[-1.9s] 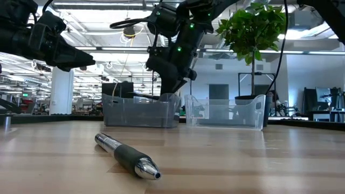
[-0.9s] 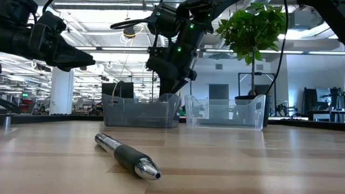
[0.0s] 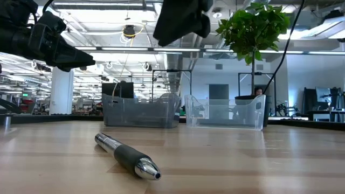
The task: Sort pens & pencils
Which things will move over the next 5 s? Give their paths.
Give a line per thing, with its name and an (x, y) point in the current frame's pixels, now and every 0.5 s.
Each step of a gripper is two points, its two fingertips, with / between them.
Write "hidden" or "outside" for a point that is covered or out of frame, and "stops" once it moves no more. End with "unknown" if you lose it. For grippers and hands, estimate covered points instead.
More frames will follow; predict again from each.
black and silver pen with clear barrel: (125, 155) (125, 155) (125, 155) (125, 155) (125, 155) (125, 155) (113, 153) (101, 151) (89, 150) (79, 156) (79, 156)
robot's left gripper: (95, 64)/(92, 60) (95, 64)/(92, 60) (94, 64)/(91, 59) (94, 64)/(91, 60) (94, 69)/(91, 65) (94, 74)/(91, 70) (94, 77)/(91, 73) stops
robot's right gripper: (155, 37)/(161, 45) outside/(153, 20) outside outside/(149, 31) (125, 53)/(159, 82) (122, 105)/(162, 117) (118, 149)/(164, 151) (127, 175)/(170, 167) (149, 169)/(179, 160) (150, 169)/(170, 157) (145, 166)/(158, 153)

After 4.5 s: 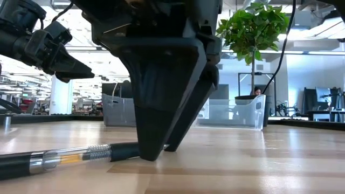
robot's right gripper: (150, 169)/(170, 157) (145, 166)/(158, 153) (149, 170)/(150, 154) (161, 179)/(148, 159) (176, 183)/(158, 165) (160, 178)/(150, 165) (144, 175)/(138, 165) (141, 171)/(139, 166) (142, 171)/(140, 166) (143, 173)/(140, 166) (144, 175)/(140, 165)

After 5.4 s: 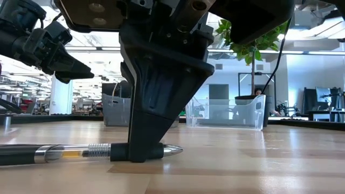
black and silver pen with clear barrel: (84, 153) (82, 132) (82, 102) (104, 65) (136, 75) (140, 91) (141, 100) (141, 103) (143, 122) stops
robot's right gripper: (144, 173)/(141, 167) (144, 170)/(141, 164) (115, 97)/(118, 100) (133, 61)/(136, 64) (150, 77)/(153, 78) (154, 96)/(156, 97) (153, 99)/(155, 99) (152, 99)/(156, 99) (152, 99)/(156, 99) (151, 95)/(158, 96) (164, 37)/(170, 43)

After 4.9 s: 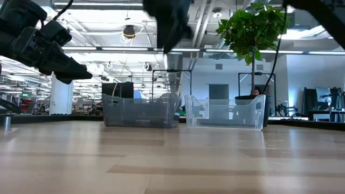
robot's right gripper: (158, 51)/(165, 56) (196, 13)/(201, 17) (249, 44)/(254, 44) (328, 55)/(332, 56) outside outside outside outside outside outside (291, 126)/(293, 124)

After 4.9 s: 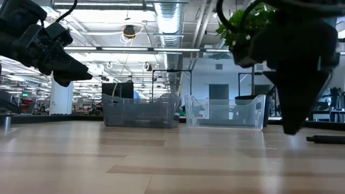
all-black pen: (329, 140) (329, 140) (329, 140) (329, 140) (329, 140) (329, 140) (329, 140) (329, 140) (326, 138) (322, 137) (264, 100)
robot's right gripper: (291, 138)/(295, 135) (310, 77)/(303, 73) (320, 101)/(308, 94) (339, 131)/(320, 124) (333, 132)/(315, 126) outside/(328, 146) outside/(326, 146) outside/(326, 147) (341, 154)/(330, 150) (326, 144)/(317, 140) (257, 104)/(255, 103)

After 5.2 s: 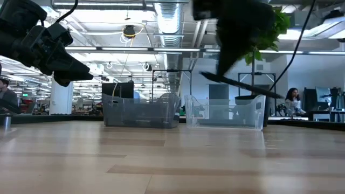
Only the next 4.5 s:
all-black pen: (241, 85) (172, 56) (150, 72) (146, 101) (145, 102) (145, 115) (144, 123) stops
robot's left gripper: (92, 78)/(89, 72) (92, 78)/(89, 73) (92, 79)/(88, 73) (92, 80)/(88, 75) (92, 80)/(88, 75) (92, 80)/(88, 74) (92, 79)/(89, 71) (79, 43)/(67, 27) (72, 8)/outside (84, 12)/outside
robot's right gripper: (219, 81)/(218, 81) (154, 43)/(156, 44) (132, 54)/(135, 54) (132, 90)/(134, 89) (132, 93)/(135, 92) (131, 87)/(137, 87) (160, 29)/(165, 36) (190, 40)/(196, 44) (180, 88)/(185, 92) (174, 94)/(176, 100)

